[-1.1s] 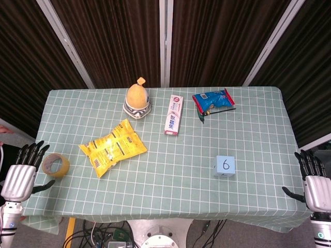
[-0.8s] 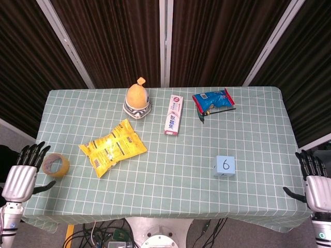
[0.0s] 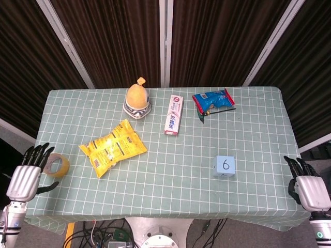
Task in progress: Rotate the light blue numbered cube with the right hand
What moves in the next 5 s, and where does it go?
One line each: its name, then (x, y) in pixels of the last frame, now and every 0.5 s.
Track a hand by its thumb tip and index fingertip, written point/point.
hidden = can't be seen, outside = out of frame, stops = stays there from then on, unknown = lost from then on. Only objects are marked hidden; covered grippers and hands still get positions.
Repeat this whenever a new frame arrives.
light blue numbered cube: (224, 166) (224, 166) (224, 166) (224, 165) (222, 165) (217, 163) (212, 162) (207, 161) (204, 160) (203, 160) (201, 161)
left robot hand: (59, 182)/(54, 147) (59, 183)/(55, 148) (58, 183)/(53, 148) (57, 183)/(53, 148) (58, 183)/(54, 148) (56, 183)/(51, 148) (53, 183)/(48, 148) (52, 183)/(46, 148) (51, 183)/(44, 148) stops
right robot hand: (293, 180)/(284, 157) (279, 183)/(265, 162) (259, 181)/(245, 165) (249, 175)/(236, 161) (242, 168)/(230, 155) (233, 164)/(221, 152) (224, 162)/(209, 151) (216, 164)/(201, 153) (213, 168)/(197, 156) (211, 170)/(195, 159) (209, 172)/(194, 161)

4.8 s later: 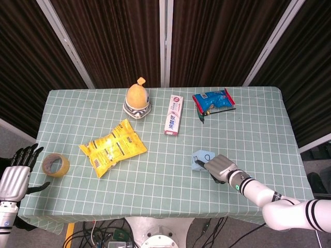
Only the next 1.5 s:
right robot hand: (210, 172)/(195, 161) (207, 171)/(191, 160) (243, 163)/(230, 142) (274, 175)/(274, 146)

